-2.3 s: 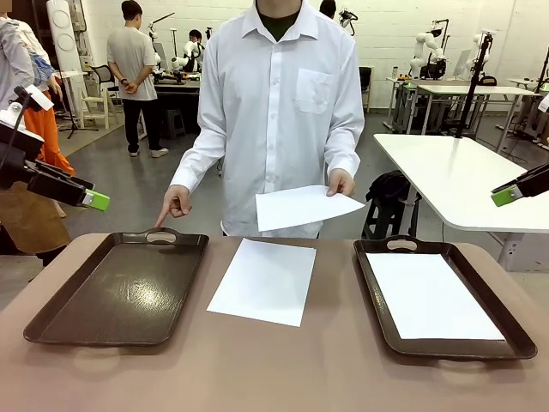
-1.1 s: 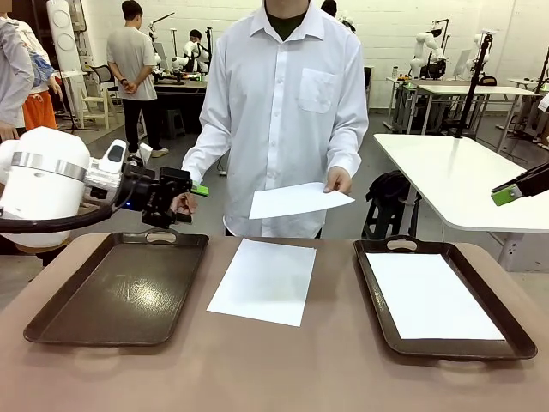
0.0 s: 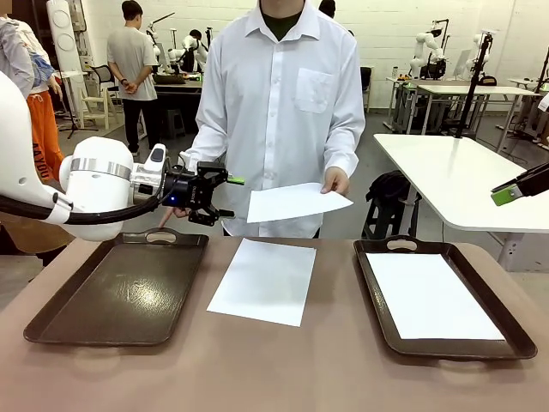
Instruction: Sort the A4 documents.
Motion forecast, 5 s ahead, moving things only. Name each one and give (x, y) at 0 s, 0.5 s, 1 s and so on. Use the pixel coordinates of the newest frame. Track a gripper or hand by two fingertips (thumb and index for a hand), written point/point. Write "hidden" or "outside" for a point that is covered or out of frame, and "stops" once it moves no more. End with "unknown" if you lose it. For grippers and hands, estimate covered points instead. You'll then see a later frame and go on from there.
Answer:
white A4 paper sheet: (294, 201) (294, 201) (294, 199) (292, 199) (292, 199) (292, 200) (292, 201) (287, 205) (279, 211) (272, 218) (267, 225)
hand on the right: (323, 192)/(335, 195) (322, 191)/(334, 195) (323, 191)/(335, 194) (321, 190)/(333, 193) (321, 190)/(333, 193) (321, 190)/(333, 194) (321, 190)/(334, 195) (321, 202)/(332, 207) (322, 221)/(329, 225) (321, 233)/(326, 237) (319, 235)/(324, 239)
robot's left gripper: (244, 184)/(235, 215) (256, 190)/(249, 221) (266, 188)/(260, 220) (269, 190)/(266, 218) (268, 194)/(267, 210) (269, 200)/(269, 202) (268, 202)/(268, 202) (269, 201)/(269, 201) (268, 201)/(268, 202) (268, 201)/(268, 202) (261, 207)/(261, 207)

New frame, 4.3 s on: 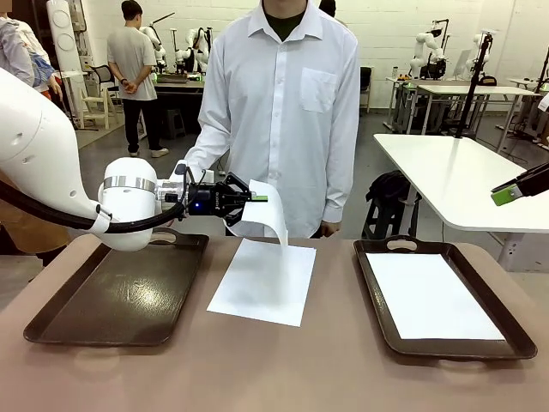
white A4 paper sheet: (274, 215) (269, 222) (251, 233) (200, 255) (170, 253) (154, 268) (142, 284) stops
hand on the left: (187, 212)/(162, 228) (187, 212)/(163, 227) (188, 211)/(163, 226) (188, 211)/(161, 227) (190, 211)/(164, 227) (192, 212)/(166, 226) (193, 212)/(165, 227) (195, 212)/(166, 227) (196, 212)/(166, 227) (196, 210)/(167, 226) (223, 225)/(220, 228)
robot's left gripper: (268, 201)/(268, 202) (267, 203)/(267, 204) (237, 212)/(237, 212) (193, 227)/(193, 227) (166, 224)/(166, 225) (141, 240)/(141, 240) (125, 258)/(125, 258) (124, 261)/(123, 261) (127, 265)/(125, 266) (129, 262)/(111, 265) (128, 256)/(97, 261)

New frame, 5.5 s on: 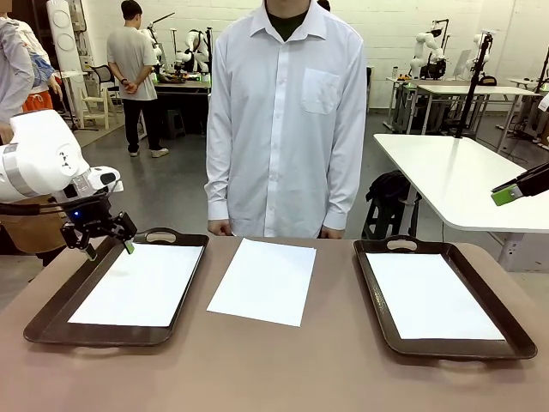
robot's left gripper: (130, 252)/(95, 257) (132, 253)/(97, 259) (132, 253)/(97, 259) (143, 240)/(109, 243) (167, 177)/(136, 171) (148, 172)/(126, 159) (116, 191)/(111, 175) stops

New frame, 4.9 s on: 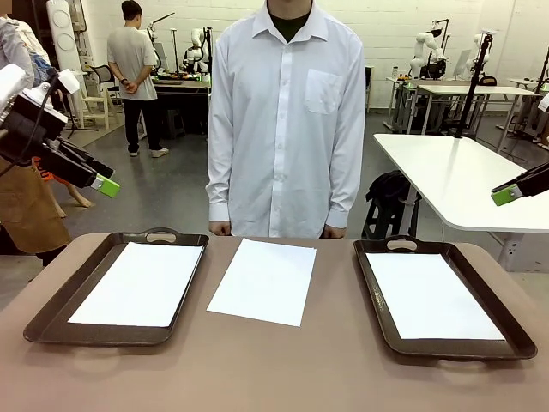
white A4 paper sheet: (266, 282) (266, 282) (266, 282) (269, 281) (274, 280) (282, 268) (278, 233) (272, 217) (267, 217) (262, 217) (259, 217)
hand on the left: (228, 234)/(223, 238) (223, 232)/(217, 236) (233, 220)/(228, 223) (242, 226)/(236, 228) (250, 244)/(241, 245) (244, 232)/(243, 238) (235, 211)/(231, 216) (233, 202)/(226, 205) (237, 202)/(229, 205) (241, 202)/(232, 205) (231, 201)/(221, 203)
hand on the right: (326, 236)/(331, 239) (314, 233)/(320, 236) (305, 217)/(310, 221) (304, 223)/(311, 230) (308, 243)/(320, 253) (309, 236)/(316, 241) (305, 215)/(312, 219) (303, 205)/(309, 209) (303, 204)/(309, 209) (304, 203)/(309, 209) (377, 215)/(404, 227)

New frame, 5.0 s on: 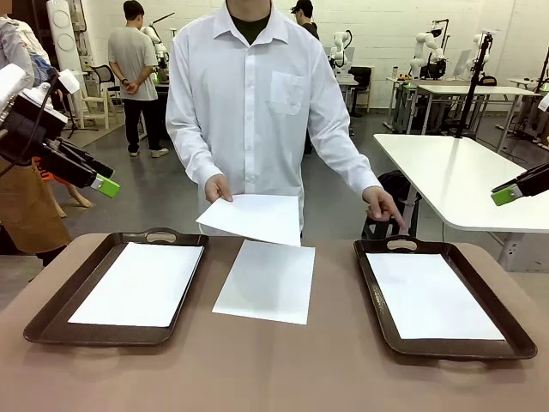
hand on the left: (231, 201)/(221, 203) (227, 200)/(218, 203) (235, 200)/(226, 203) (238, 195)/(230, 197) (240, 193)/(231, 196) (243, 191)/(233, 195) (244, 192)/(234, 196) (245, 194)/(235, 197) stops
hand on the right: (377, 215)/(404, 227) (383, 215)/(413, 230) (387, 217)/(415, 231) (390, 218)/(417, 232) (392, 218)/(419, 232) (393, 218)/(419, 233) (394, 218)/(420, 233) (394, 219)/(420, 234) (395, 219)/(421, 235) stops
robot's right gripper: (496, 196)/(493, 200) (496, 196)/(493, 200) (496, 196)/(493, 200) (496, 196)/(493, 201) (444, 224)/(441, 223) (386, 235)/(384, 217) (348, 236)/(347, 208) (324, 233)/(323, 203) (318, 240)/(311, 213) (306, 232)/(301, 202) (298, 229)/(294, 197)

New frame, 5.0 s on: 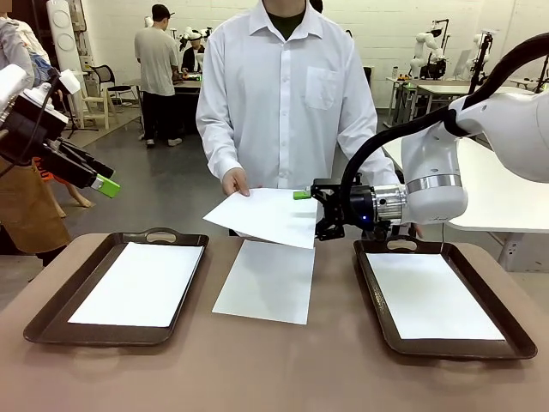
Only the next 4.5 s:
white A4 paper sheet: (269, 215) (273, 216) (274, 215) (274, 215) (276, 215) (278, 215) (278, 220) (283, 230) stops
hand on the left: (248, 195)/(238, 198) (250, 195)/(241, 198) (252, 194)/(243, 197) (253, 194)/(244, 197) (253, 194)/(244, 197) (254, 194)/(245, 198) (250, 196)/(241, 202) (235, 225)/(229, 229) (225, 233)/(218, 235) (232, 234)/(226, 237)
robot's right gripper: (298, 229)/(294, 197) (298, 229)/(294, 197) (298, 229)/(294, 197) (296, 227)/(292, 199) (293, 221)/(291, 208) (298, 213)/(298, 212) stops

